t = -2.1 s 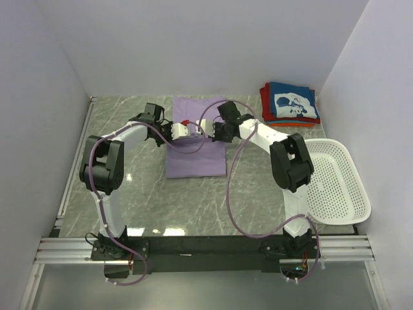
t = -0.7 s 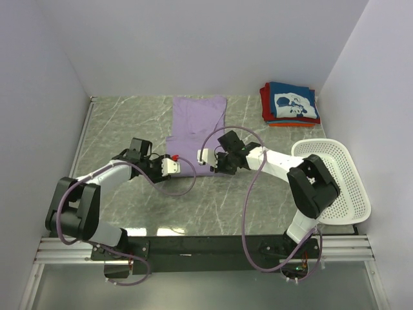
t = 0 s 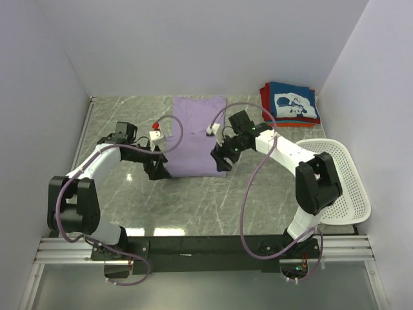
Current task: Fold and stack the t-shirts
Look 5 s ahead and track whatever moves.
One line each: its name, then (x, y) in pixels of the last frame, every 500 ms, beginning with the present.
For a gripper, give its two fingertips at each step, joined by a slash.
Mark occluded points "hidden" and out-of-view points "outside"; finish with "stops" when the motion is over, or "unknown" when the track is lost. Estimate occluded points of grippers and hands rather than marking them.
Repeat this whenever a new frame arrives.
purple t-shirt: (197, 138) (197, 138) (197, 138) (197, 138) (197, 138) (197, 138) (197, 138) (197, 138) (197, 138) (198, 130) (199, 159)
robot's left gripper: (167, 161)/(172, 176) (186, 172)/(191, 169) (191, 173)/(194, 165) (187, 174)/(191, 164) (172, 175)/(176, 165) (158, 164)/(166, 165) (165, 164)/(169, 175) (171, 173)/(172, 182) (172, 175)/(172, 175) (172, 158)/(172, 158) (170, 190)/(170, 190)
robot's right gripper: (217, 171)/(223, 158) (194, 170)/(203, 173) (189, 165)/(196, 173) (189, 166)/(197, 175) (206, 170)/(213, 178) (220, 172)/(228, 172) (220, 178)/(223, 170) (220, 179)/(222, 172) (221, 175)/(221, 175) (223, 154)/(223, 154) (231, 190)/(231, 190)

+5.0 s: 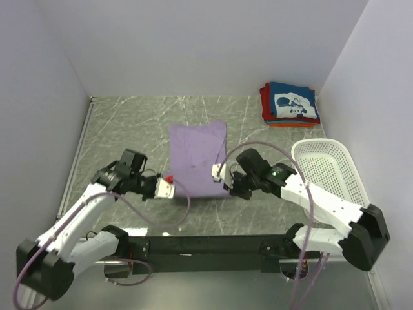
purple t-shirt: (199, 161) (199, 164) (198, 162) (194, 188) (194, 202) (194, 203) (194, 203) (194, 203) (194, 202) (195, 199) (195, 197)
robot's left gripper: (170, 194)/(170, 194) (170, 170)/(170, 170) (174, 146)/(174, 146) (170, 175)/(170, 175) (173, 170)/(175, 180) (192, 181)/(191, 191) (193, 189)/(193, 189) (194, 192)/(194, 192) (196, 179)/(196, 179) (197, 172)/(197, 172) (199, 163)/(199, 163)
robot's right gripper: (231, 194)/(231, 194) (230, 160)/(230, 160) (221, 149)/(221, 149) (219, 174)/(219, 174) (216, 171)/(219, 168) (204, 163)/(205, 163) (203, 163)/(204, 163) (194, 179)/(195, 179) stops

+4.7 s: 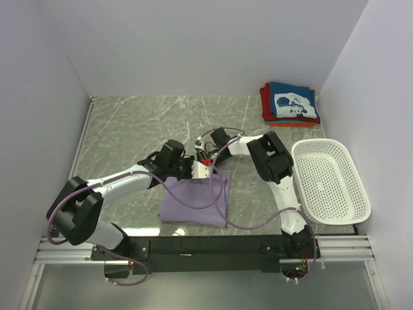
purple t-shirt: (195, 198) (196, 196) (196, 193) (199, 186) (199, 185) (199, 185) (199, 185) (199, 184) (200, 182) (202, 175) (205, 169)
robot's left gripper: (196, 169)/(196, 169) (198, 163)/(198, 163) (195, 166)/(195, 171) (173, 156)/(176, 164) (176, 152)/(181, 154) (179, 153)/(184, 153) (183, 153)/(186, 153) (185, 153)/(186, 153) (177, 149)/(177, 149) (174, 149)/(174, 149) (169, 143)/(174, 143)
robot's right gripper: (192, 182)/(193, 182) (192, 182)/(193, 182) (195, 175)/(198, 175) (211, 152)/(220, 149) (224, 163)/(230, 163) (222, 165)/(227, 165) (222, 167)/(228, 167) (226, 169)/(229, 169) (232, 166)/(232, 166) (236, 161)/(236, 161) (233, 148)/(240, 147)

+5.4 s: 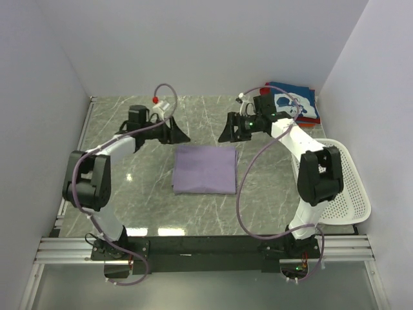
robot's left gripper: (182, 139)/(190, 140) (181, 146)/(187, 140) (187, 145)/(195, 140) (183, 161)/(191, 151) (194, 174)/(201, 167) (192, 181)/(198, 172) (178, 175)/(185, 166) (188, 181)/(195, 174) (177, 164)/(187, 164) (217, 170)/(220, 178) (230, 181)/(230, 188)
robot's right gripper: (218, 141)/(229, 141) (213, 143)/(224, 145) (211, 145)/(221, 148) (210, 157)/(220, 163) (200, 172)/(210, 175) (202, 175)/(210, 182) (218, 178)/(225, 184) (217, 178)/(223, 184) (232, 169)/(240, 175) (248, 152)/(258, 160) (254, 151)/(262, 161)

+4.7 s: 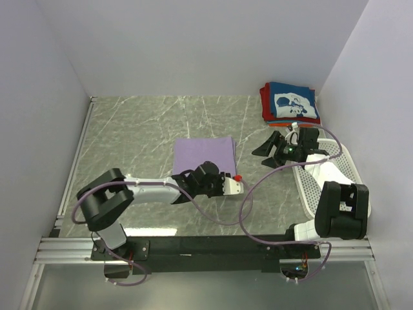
purple t-shirt: (205, 162) (205, 162) (205, 162) (205, 162) (205, 162) (206, 161) (210, 156) (220, 144) (231, 131) (238, 118) (244, 107)
robot's left gripper: (225, 182)/(226, 188) (232, 181)/(232, 188) (234, 183)/(234, 184) (234, 178)/(234, 178) (234, 175)/(234, 175) (234, 174)/(234, 174) (235, 171)/(235, 171) (223, 159)/(226, 168) (188, 152)/(202, 165) (183, 157)/(198, 169) (181, 163)/(196, 174)
robot's right gripper: (253, 152)/(261, 162) (254, 152)/(261, 162) (253, 151)/(261, 162) (241, 157)/(248, 169) (232, 159)/(238, 171) (226, 154)/(229, 163) (225, 148)/(228, 154) (226, 144)/(226, 144) (238, 115)/(238, 115) (245, 98)/(245, 98) (250, 86)/(250, 86)

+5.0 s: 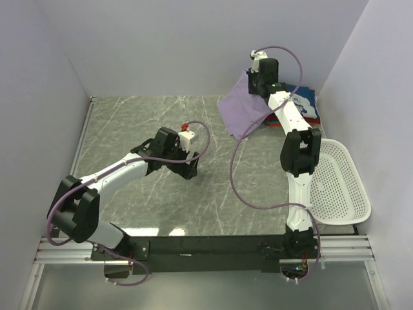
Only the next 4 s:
purple t-shirt: (243, 107) (253, 96) (263, 87) (272, 84) (280, 81) (288, 84) (291, 94) (293, 100) (294, 101)
robot's left gripper: (181, 163)/(196, 174) (181, 166)/(196, 176) (181, 166)/(197, 177) (182, 167)/(197, 177) (183, 168)/(198, 178) (184, 169)/(198, 179) (184, 171)/(198, 181) (179, 168)/(194, 176) (161, 147)/(177, 152)
robot's right gripper: (250, 86)/(250, 86) (253, 76)/(253, 76) (261, 63)/(261, 63) (273, 60)/(273, 60) (286, 60)/(286, 60) (297, 64)/(297, 64) (303, 74)/(303, 74) (307, 76)/(322, 74) (293, 63)/(311, 61)

